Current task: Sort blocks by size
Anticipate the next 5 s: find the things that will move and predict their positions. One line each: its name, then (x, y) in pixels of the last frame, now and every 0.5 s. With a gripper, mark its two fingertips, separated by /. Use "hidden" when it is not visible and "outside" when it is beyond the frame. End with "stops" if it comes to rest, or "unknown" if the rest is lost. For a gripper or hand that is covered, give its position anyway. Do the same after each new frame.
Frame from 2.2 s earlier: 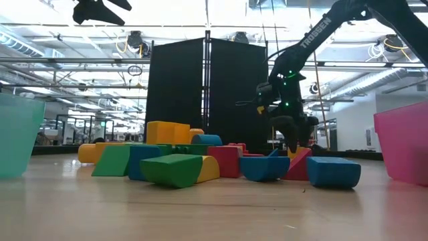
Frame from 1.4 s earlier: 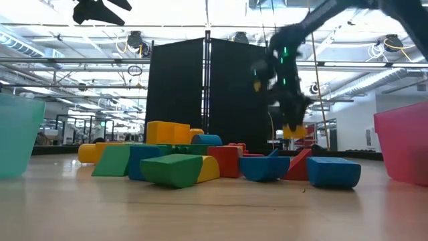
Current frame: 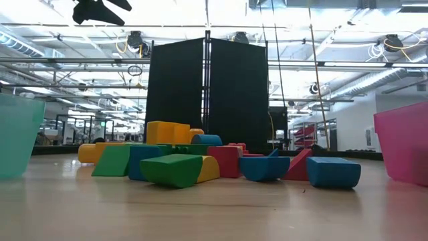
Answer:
small yellow brick: hidden hidden hidden hidden (234, 152) (245, 128) (276, 57) hidden hidden hidden hidden
robot's right gripper: outside (373, 35)/(412, 67) (236, 88)/(253, 101) (222, 137)/(231, 137) (230, 155)/(237, 153) (232, 141)/(236, 141) (324, 32)/(326, 38) outside outside outside (240, 89)/(251, 93)

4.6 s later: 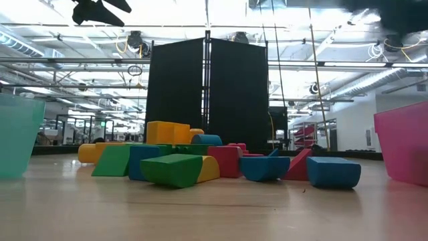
red studded brick: (237, 152) (237, 152) (237, 152) (237, 152) (238, 151) (245, 119) (310, 49) hidden hidden hidden hidden
robot's right gripper: (365, 43)/(381, 58) (235, 103)/(245, 105) (231, 143)/(242, 140) (242, 156)/(251, 154) (247, 155)/(251, 154) (252, 125)/(255, 125) (333, 47)/(335, 51) outside outside outside (241, 97)/(258, 107)

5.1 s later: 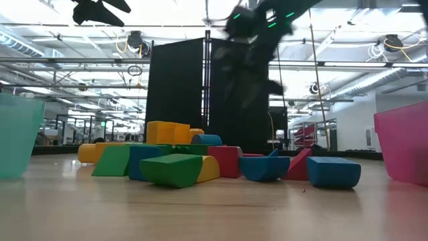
red brick: hidden hidden hidden (228, 149) (252, 65) (417, 51) hidden hidden hidden hidden hidden
robot's right gripper: (223, 106)/(239, 113) (209, 143)/(225, 144) (212, 153)/(226, 155) (227, 157)/(235, 157) (260, 74)/(267, 75) outside outside outside outside (289, 64)/(306, 74) (211, 117)/(227, 124)

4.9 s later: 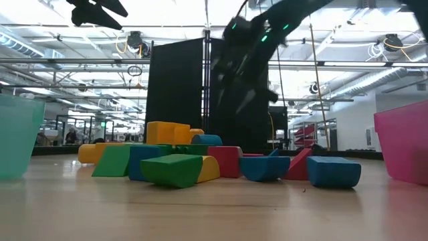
robot's right gripper: (218, 109)/(235, 117) (206, 134)/(222, 137) (208, 148)/(225, 150) (207, 151)/(222, 155) (208, 155)/(219, 157) (213, 118)/(220, 121) (247, 61)/(254, 63) (352, 42)/(363, 45) outside outside outside

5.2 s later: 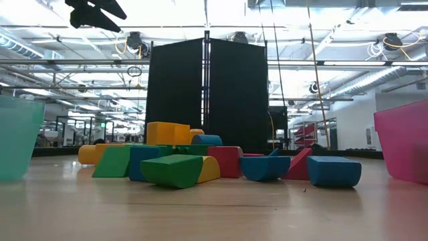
robot's left gripper: (122, 30)/(128, 18) (122, 30)/(128, 18) (121, 30)/(127, 18) (119, 33)/(125, 21) (119, 34)/(124, 22) (118, 34)/(124, 22) (118, 34)/(124, 22) (119, 34)/(124, 22) (119, 34)/(124, 22) (118, 35)/(125, 24) (118, 37)/(125, 27)
robot's right gripper: outside (261, 31)/(274, 45) (186, 72)/(194, 79) (178, 126)/(184, 123) (168, 143)/(174, 138) (172, 152)/(178, 150) (175, 106)/(180, 108) (274, 30)/(278, 36) outside outside outside

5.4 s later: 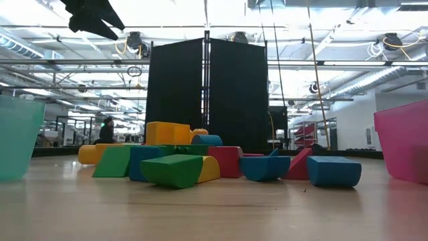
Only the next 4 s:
long green brick: (194, 153) (194, 153) (194, 153) (195, 153) (199, 154) (201, 154) (201, 154) (205, 154) (206, 154)
robot's right gripper: outside outside (257, 86)/(280, 103) (185, 106)/(198, 114) (173, 126)/(178, 127) (160, 94)/(156, 94) (146, 102)/(139, 105) (161, 140)/(155, 136) (161, 142)/(160, 140)

